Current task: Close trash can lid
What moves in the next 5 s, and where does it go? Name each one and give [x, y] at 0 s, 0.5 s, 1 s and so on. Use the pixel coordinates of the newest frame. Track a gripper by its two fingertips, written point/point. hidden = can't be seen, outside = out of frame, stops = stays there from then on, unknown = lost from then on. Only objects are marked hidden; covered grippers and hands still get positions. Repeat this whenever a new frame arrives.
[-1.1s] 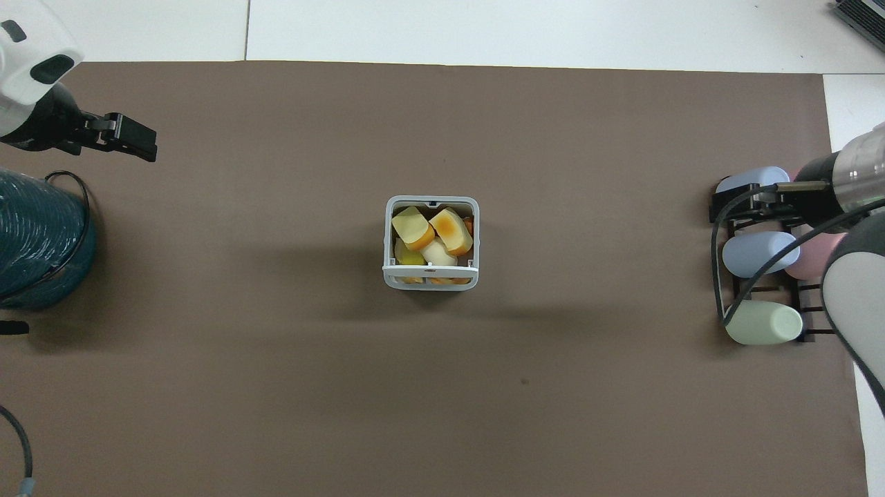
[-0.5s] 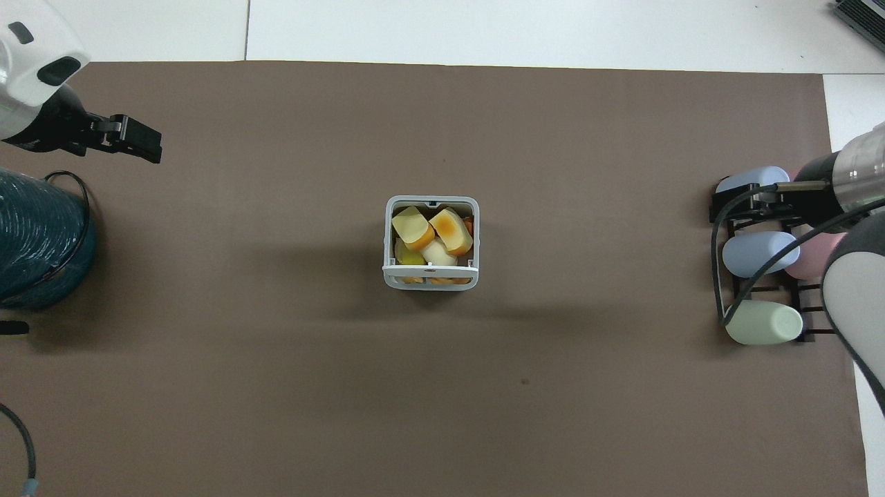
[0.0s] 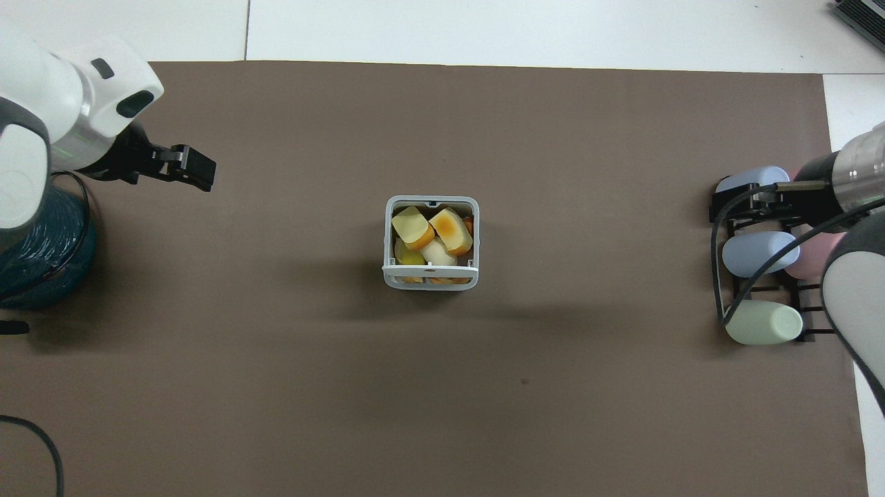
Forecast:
white trash can lid: [430, 273] [430, 273] [430, 273] [430, 273] [430, 273] [430, 264] [431, 248] stops
robot's left gripper: [199, 179]/[131, 173] [280, 233]/[259, 232] [349, 267]/[342, 267] [400, 296]/[394, 296] [426, 276]/[419, 277] [441, 248]/[435, 249] [437, 218]/[431, 219] [441, 213]/[435, 213] [438, 204]/[432, 205] [439, 203]/[433, 204] [372, 179]/[363, 180]

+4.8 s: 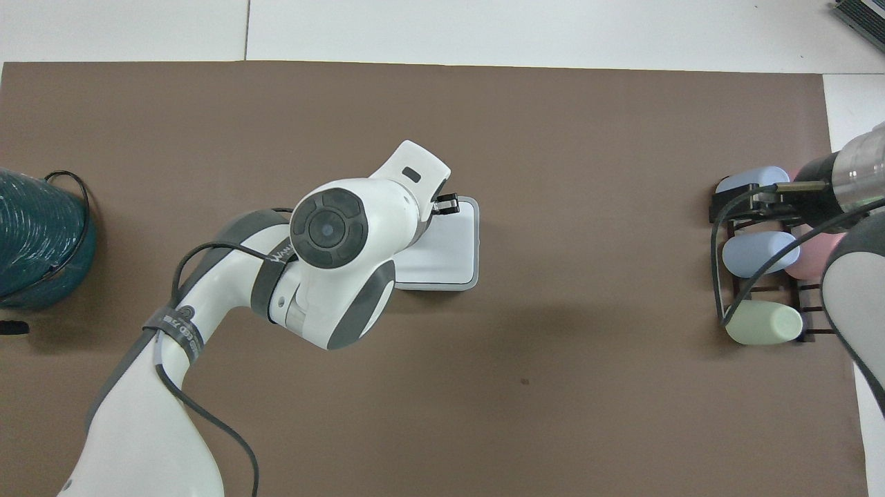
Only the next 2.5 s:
robot's left gripper: [412, 190]/[405, 192] [297, 175]/[286, 176] [141, 175]/[128, 175] [105, 186]/[73, 182] [117, 163]/[43, 155] [115, 159]/[40, 152]

